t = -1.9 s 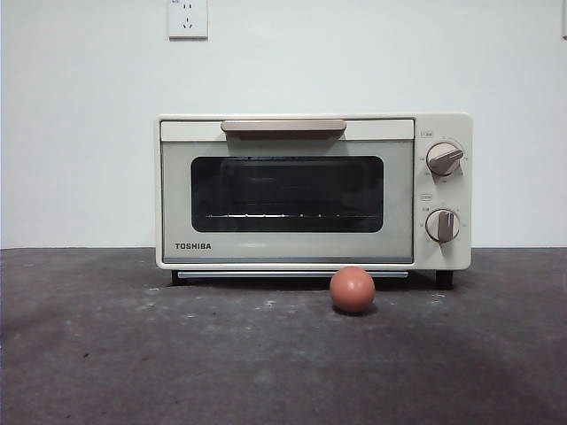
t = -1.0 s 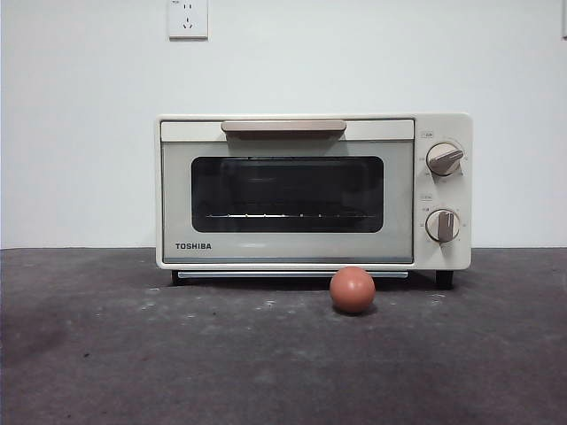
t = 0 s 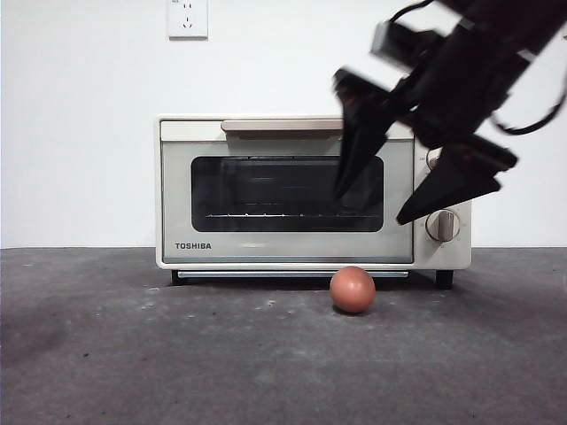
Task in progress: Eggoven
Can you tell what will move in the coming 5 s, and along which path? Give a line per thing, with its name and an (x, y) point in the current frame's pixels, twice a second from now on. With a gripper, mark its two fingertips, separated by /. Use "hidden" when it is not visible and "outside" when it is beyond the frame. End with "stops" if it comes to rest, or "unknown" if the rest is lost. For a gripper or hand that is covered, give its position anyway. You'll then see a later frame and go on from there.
brown egg: (353, 290) (353, 290) (358, 289) (362, 277) (409, 100) (454, 14) (474, 0) (477, 0) (477, 0) (477, 0) (434, 41)
toaster oven door with window: (287, 191) (287, 191) (287, 191) (287, 191) (287, 191) (287, 191) (287, 191) (287, 191) (287, 201) (286, 238) (285, 277)
left gripper: outside outside outside outside (136, 50)/(140, 42) (204, 83)/(208, 76) (245, 110)/(250, 104) (260, 121)/(265, 116) (295, 151)/(301, 146) (309, 185)/(317, 180) (299, 203)/(307, 197)
right gripper: (337, 197)/(400, 221) (316, 271)/(377, 283) (328, 295)/(377, 299) (334, 289)/(379, 288) (369, 112)/(416, 126) (413, 16)/(459, 30) (433, 0)/(481, 8) (436, 0)/(484, 6) (436, 0)/(484, 6) (437, 0)/(485, 6) (396, 45)/(444, 55)

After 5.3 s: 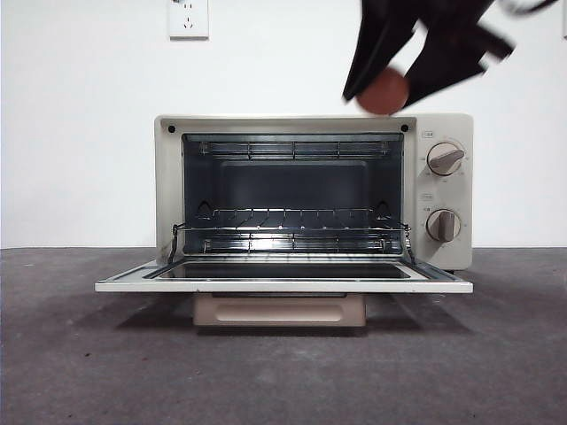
brown egg: (382, 90) (355, 189) (355, 207) (356, 207) (355, 207) (355, 207) (355, 207) (355, 207) (356, 198) (353, 195) (347, 199)
toaster oven door with window: (285, 276) (285, 276) (285, 276) (285, 276) (285, 276) (285, 276) (285, 276) (285, 276) (288, 247) (289, 211) (288, 191)
left gripper: outside outside outside outside outside (51, 50)/(58, 43) (79, 173)/(86, 166) (112, 294)/(117, 287) (142, 278)/(145, 271) (166, 222)/(167, 216) (174, 162)/(175, 156)
right gripper: (346, 98)/(392, 112) (325, 196)/(368, 199) (326, 214)/(369, 216) (326, 214)/(373, 217) (327, 202)/(374, 206) (355, 103)/(402, 116) outside outside outside outside outside

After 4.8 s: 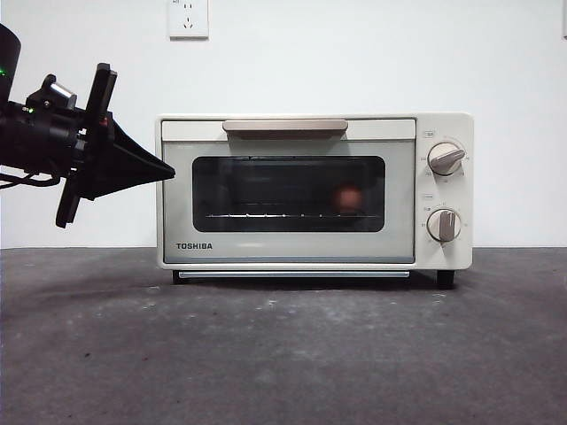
left gripper: (174, 177)/(175, 171) (173, 143)/(175, 137) (134, 90)/(138, 83) (96, 60)/(101, 50) (94, 65)/(99, 54) (87, 57)/(92, 47) outside outside outside outside outside
right gripper: outside outside outside (453, 55)/(460, 66) (458, 64)/(466, 75) (460, 67)/(468, 78) stops

